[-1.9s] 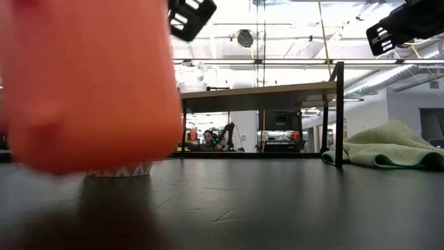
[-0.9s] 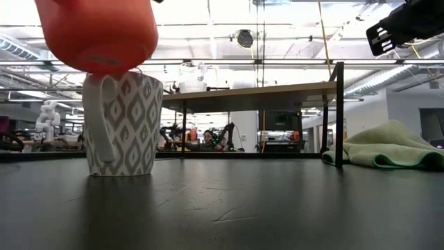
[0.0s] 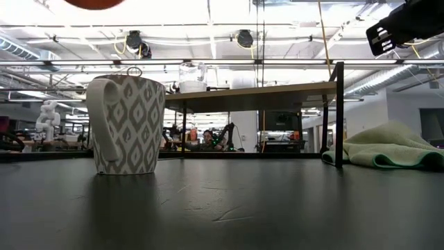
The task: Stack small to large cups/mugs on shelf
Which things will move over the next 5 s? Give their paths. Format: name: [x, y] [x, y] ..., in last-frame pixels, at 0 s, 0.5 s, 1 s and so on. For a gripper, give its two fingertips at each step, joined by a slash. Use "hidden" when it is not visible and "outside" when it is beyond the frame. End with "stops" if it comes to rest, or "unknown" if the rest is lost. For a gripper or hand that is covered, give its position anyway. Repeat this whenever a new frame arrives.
orange mug: [92, 0] [87, 5] [83, 14] [87, 20] [105, 20] [145, 13] [186, 7] [214, 7] [227, 13] [243, 20] [239, 39]
left gripper: outside outside outside [69, 21]/[74, 24] [87, 18]/[91, 22] [128, 9]/[131, 12] [172, 1]/[174, 4] [202, 1]/[204, 4] [217, 10]/[218, 12] [235, 17]/[235, 19] [232, 34]/[232, 35]

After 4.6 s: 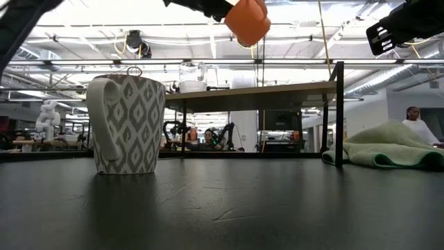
orange mug: [248, 21] [237, 43] [233, 51] [230, 59] [229, 60] [227, 66] [229, 68] [231, 68] [234, 68] [234, 68] [229, 65]
left gripper: [239, 18]/[239, 20] [230, 37]/[230, 39] [228, 44]/[228, 45] [226, 51]/[226, 52] [225, 52]/[224, 53] [224, 58]/[223, 59] [225, 59]/[224, 61] [227, 60]/[226, 61] [230, 60]/[228, 62] [231, 60]/[228, 62] [235, 64]/[221, 67]

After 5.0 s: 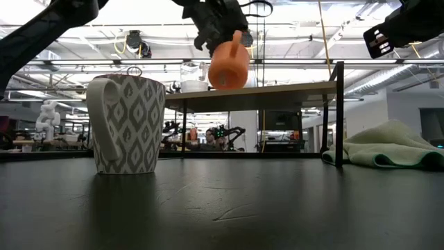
orange mug: [229, 65] [236, 64] [245, 117] [214, 134] [219, 139] stops
left gripper: [235, 64]/[221, 67] [240, 64]/[228, 65] [246, 72]/[235, 67] [244, 73]/[233, 66] [243, 64]/[235, 54] [233, 35]/[239, 11] outside outside [181, 19]/[202, 1] [171, 28]/[205, 7] [173, 44]/[210, 41]

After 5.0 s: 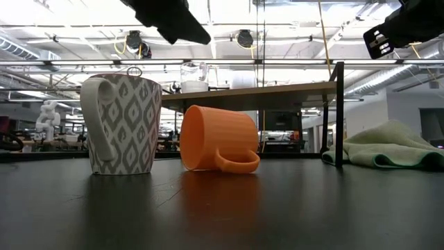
orange mug: [219, 139] [219, 139] [219, 139] [219, 139] [219, 139] [219, 139] [219, 139] [219, 139] [219, 139] [214, 138] [207, 138]
left gripper: [173, 44]/[210, 41] [142, 21]/[181, 28] [113, 36]/[150, 29] [105, 43]/[139, 30] [109, 38]/[138, 17] [110, 37]/[138, 15] [112, 34]/[136, 10] [113, 33]/[135, 9] [113, 33]/[135, 9] [112, 34]/[134, 12] [112, 36]/[132, 16]
right gripper: [373, 58]/[364, 34] [373, 58]/[364, 34] [360, 64]/[350, 40] [341, 56]/[332, 29] [326, 68]/[314, 40] [296, 61]/[282, 40] [284, 102]/[269, 96] [272, 127]/[257, 122] [258, 143]/[243, 138] [248, 157]/[237, 151] [239, 171]/[233, 162]

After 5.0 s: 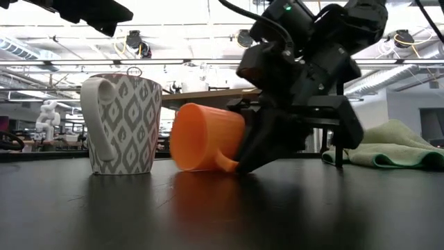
orange mug: [207, 138] [198, 131] [196, 81] [192, 39] [204, 5] [228, 18] [235, 18] [235, 25] [235, 32] [235, 40] [233, 46]
grey and white patterned mug: [121, 123] [118, 123] [109, 122] stops
left gripper: [112, 36]/[132, 16] [110, 37]/[128, 17] [110, 37]/[127, 16] [109, 36]/[125, 13] [108, 36]/[122, 13] [108, 37]/[121, 17] [107, 37]/[120, 16] [105, 36]/[117, 12] [103, 34]/[114, 8] [102, 33]/[110, 4] [99, 31]/[108, 2]
right gripper: [239, 171]/[233, 162] [231, 150]/[228, 140] [217, 86]/[218, 81] [204, 27]/[206, 23] outside [227, 0]/[230, 0] [232, 1]/[235, 1] [229, 5]/[231, 4] [225, 10]/[227, 8] [221, 14]/[223, 12] [215, 21]/[217, 18]

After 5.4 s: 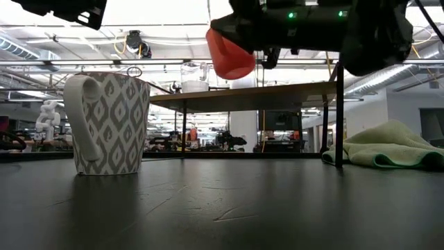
orange mug: [231, 51] [231, 61] [232, 66] [232, 67] [237, 67] [242, 67] stops
left gripper: [98, 29]/[106, 0] [93, 25]/[100, 0] stops
right gripper: [211, 25]/[213, 22] [209, 38]/[211, 35] [208, 47]/[210, 44] [207, 49]/[209, 46] [214, 48]/[216, 46] [220, 48]/[222, 45] [220, 48]/[222, 45] [220, 48]/[222, 45] [220, 49]/[225, 45] [221, 51]/[230, 46] [222, 53]/[234, 46]

